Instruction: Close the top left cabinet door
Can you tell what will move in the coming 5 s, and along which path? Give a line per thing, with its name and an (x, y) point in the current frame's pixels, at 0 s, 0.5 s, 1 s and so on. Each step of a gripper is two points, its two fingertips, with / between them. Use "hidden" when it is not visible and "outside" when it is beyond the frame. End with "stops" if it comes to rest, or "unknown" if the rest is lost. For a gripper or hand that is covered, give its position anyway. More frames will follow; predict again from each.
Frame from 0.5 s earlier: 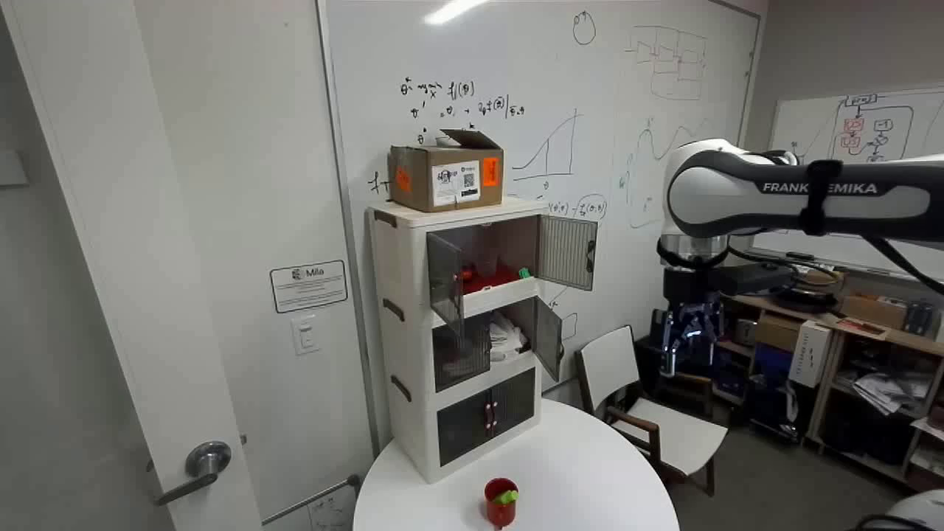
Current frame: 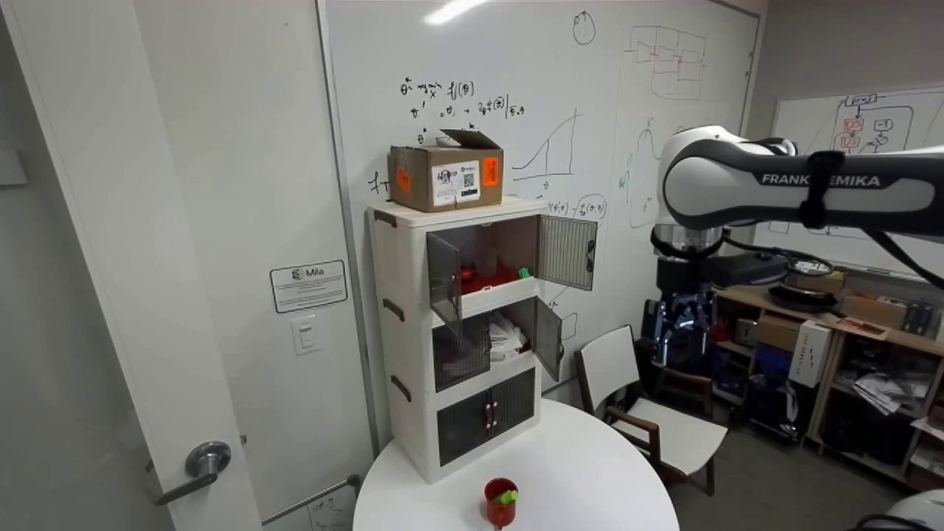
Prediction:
translucent gray cabinet door: (445, 280) (445, 280) (445, 280) (445, 280) (445, 280) (445, 280) (450, 276) (456, 270) (462, 265) stops
gripper: (696, 352)/(660, 364) (655, 309)/(619, 322) (577, 294)/(544, 307) (524, 284)/(489, 292) (486, 271)/(448, 273) (479, 248)/(442, 254) (501, 243)/(466, 254) (542, 223)/(508, 234) (537, 238)/(501, 245) (522, 253)/(486, 253) (517, 269)/(483, 271)

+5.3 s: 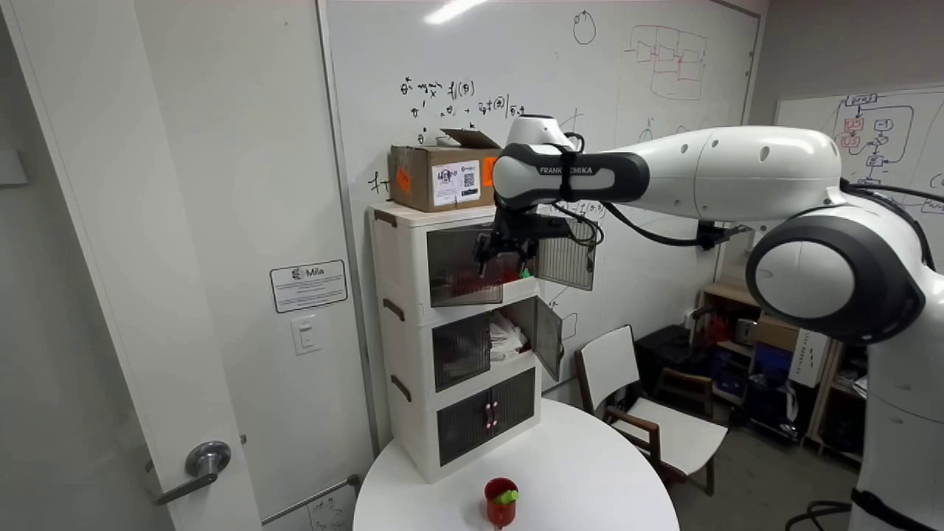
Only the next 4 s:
gripper: (517, 273)/(483, 274) (516, 282)/(481, 285) (510, 278)/(476, 281) (506, 263)/(474, 266) (502, 251)/(470, 255) (502, 251)/(472, 255) (501, 247)/(471, 252) (524, 247)/(495, 254) (575, 261)/(545, 269)

